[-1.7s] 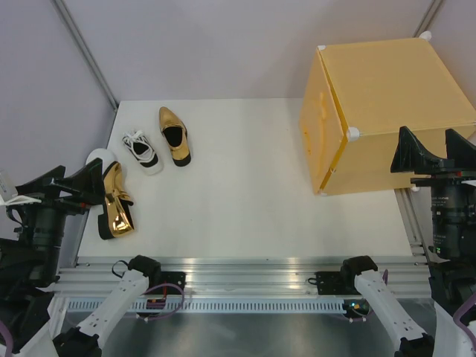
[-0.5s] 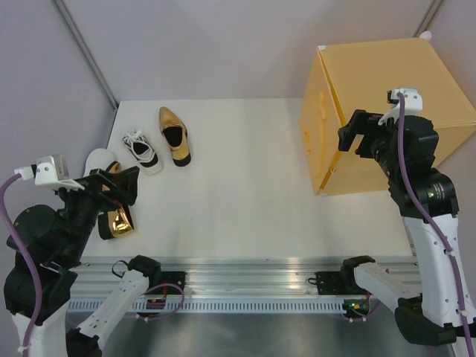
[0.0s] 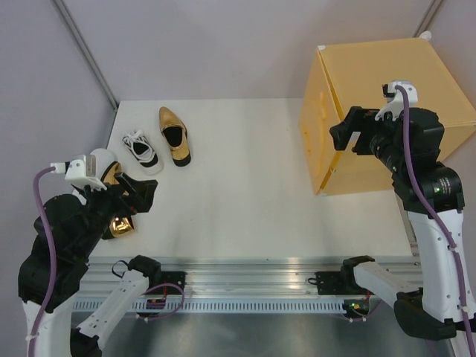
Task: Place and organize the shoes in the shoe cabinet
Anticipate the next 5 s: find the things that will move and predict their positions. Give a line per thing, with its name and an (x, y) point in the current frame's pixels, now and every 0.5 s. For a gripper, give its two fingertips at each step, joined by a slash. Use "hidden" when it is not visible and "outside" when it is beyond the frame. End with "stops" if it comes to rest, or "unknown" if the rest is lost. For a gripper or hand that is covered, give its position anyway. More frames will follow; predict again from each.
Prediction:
yellow cabinet door: (321, 120) (318, 121) (316, 121) (305, 117) (284, 105) (263, 93) (263, 86) (263, 79) (263, 76) stops
robot's left gripper: (128, 183)/(156, 179) (132, 187)/(160, 183) (133, 187)/(160, 184) (133, 187)/(160, 184) (132, 187)/(159, 184) (132, 190)/(159, 187) (146, 183)/(173, 177) (160, 169)/(186, 161) (136, 156)/(158, 142) (105, 160)/(126, 145) (108, 198)/(129, 182)
robot's right gripper: (332, 128)/(360, 129) (320, 132)/(347, 132) (314, 135)/(342, 135) (277, 142)/(302, 138) (218, 125)/(244, 117) (215, 106)/(240, 98) (248, 107)/(269, 103) (252, 127)/(276, 120) (259, 148)/(282, 141) (257, 160)/(278, 153) (254, 163)/(274, 156)

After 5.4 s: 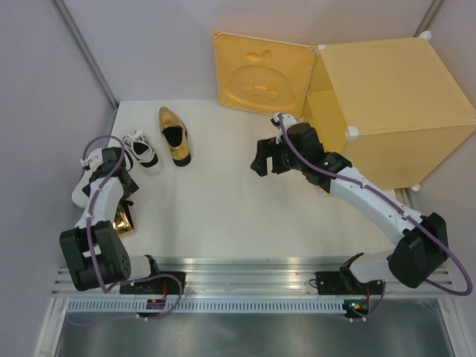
gold loafer: (116, 202) (116, 202) (116, 202) (115, 201) (114, 199) (139, 190) (181, 177) (234, 182) (251, 183) (256, 184) (256, 184)
robot's left gripper: (105, 211)/(125, 196) (103, 214)/(121, 202) (100, 213)/(118, 199) (106, 221)/(124, 207) (105, 218)/(114, 211) (106, 214)/(106, 214) (161, 190)/(161, 190) (232, 183)/(232, 183) (239, 179)/(243, 182) (208, 145)/(232, 152) (140, 170)/(168, 165)
robot's right gripper: (252, 166)/(272, 160) (250, 170)/(269, 165) (250, 171)/(270, 166) (250, 172)/(269, 167) (251, 174)/(270, 169) (251, 173)/(270, 168) (255, 164)/(275, 158) (269, 157)/(292, 152) (270, 171)/(292, 165) (246, 181)/(266, 170) (221, 195)/(238, 183)

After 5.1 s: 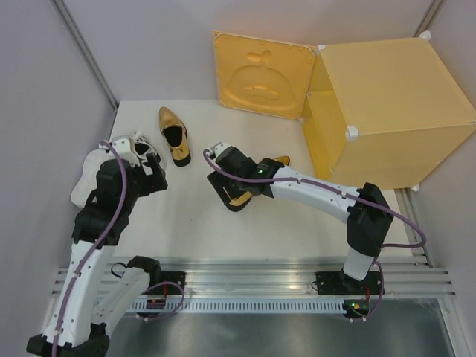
gold loafer: (256, 184) (255, 177) (256, 162) (271, 123) (302, 111) (317, 103) (332, 100) (336, 100) (337, 100) hidden (338, 101)
robot's left gripper: (134, 177)/(163, 171) (130, 189)/(159, 183) (131, 191)/(160, 184) (135, 185)/(163, 179) (136, 183)/(164, 177) stops
robot's right gripper: (222, 197)/(237, 185) (225, 203)/(234, 194) (223, 192)/(223, 192) (242, 138)/(242, 138) (272, 122)/(272, 122) (281, 109)/(281, 109) (297, 100)/(298, 100) (303, 91)/(311, 89) (297, 92)/(316, 87) (265, 103)/(287, 94) (263, 110)/(284, 104)

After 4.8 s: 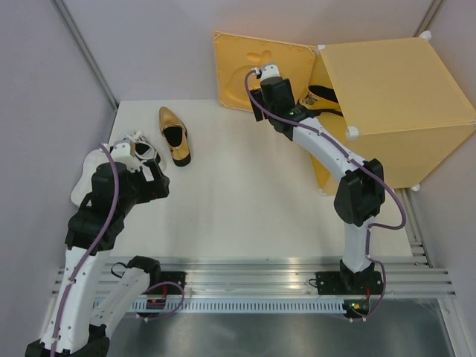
gold loafer: (338, 101) (338, 101) (347, 99) (353, 95) (351, 93) (346, 91) stops
gold loafer: (175, 136) (175, 136) (175, 136) (175, 136) (175, 136) (175, 136) (175, 136) (175, 136) (176, 136) (180, 137) (212, 159)
robot's left gripper: (140, 183)/(168, 179) (139, 184)/(167, 179) (139, 184)/(168, 179) (139, 184)/(168, 179) (140, 184)/(168, 179) (145, 184)/(172, 177) (158, 167)/(182, 158) (158, 142)/(178, 132) (164, 144)/(174, 139) (172, 145)/(172, 145) (223, 163)/(223, 163)
robot's right gripper: (261, 109)/(283, 102) (275, 107)/(296, 103) (283, 107)/(305, 105) (296, 108)/(317, 108) (290, 108)/(312, 106) (242, 135)/(262, 125) (252, 175)/(272, 165) (264, 178)/(288, 169) (266, 177)/(290, 167) (266, 177)/(290, 167) (266, 173)/(290, 164)

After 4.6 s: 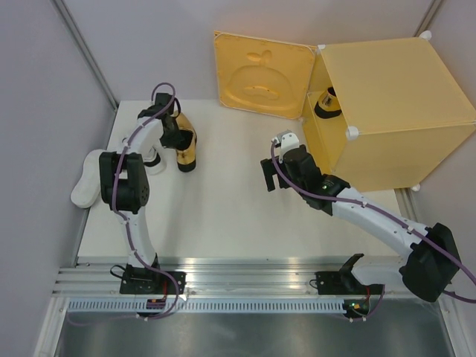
gold loafer: (184, 139) (223, 167) (254, 189) (254, 189) (254, 189) (254, 189) (252, 191) (249, 193) (249, 193) (249, 193) (252, 180)
robot's left gripper: (178, 147)/(178, 147) (234, 175)/(234, 175) (238, 186)/(244, 190) (218, 159)/(240, 168) (158, 154)/(185, 150) (137, 181)/(166, 175) (135, 185)/(164, 179) stops
robot's right gripper: (266, 176)/(289, 167) (266, 172)/(290, 163) (266, 175)/(289, 167) (255, 175)/(277, 164) (226, 189)/(245, 175) (220, 209)/(230, 200) (224, 207)/(227, 205) (224, 165)/(224, 165) (218, 193)/(229, 184) (217, 215)/(226, 208) (222, 211)/(222, 211)

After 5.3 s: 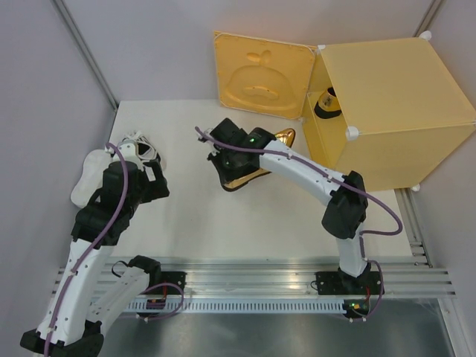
gold loafer: (257, 161) (301, 131) (324, 123) (336, 123) (338, 131) (338, 131) (338, 130) (338, 130) (338, 130) (340, 130) (345, 128)
robot's right gripper: (223, 182)/(223, 182) (264, 133)/(264, 133) (283, 125)/(283, 125) (294, 123)/(295, 123) (298, 123)/(306, 122) (299, 117)/(314, 115) (300, 114)/(315, 113) (294, 110)/(312, 109) (300, 105)/(312, 105) (306, 109)/(310, 109) (308, 109)/(308, 109)

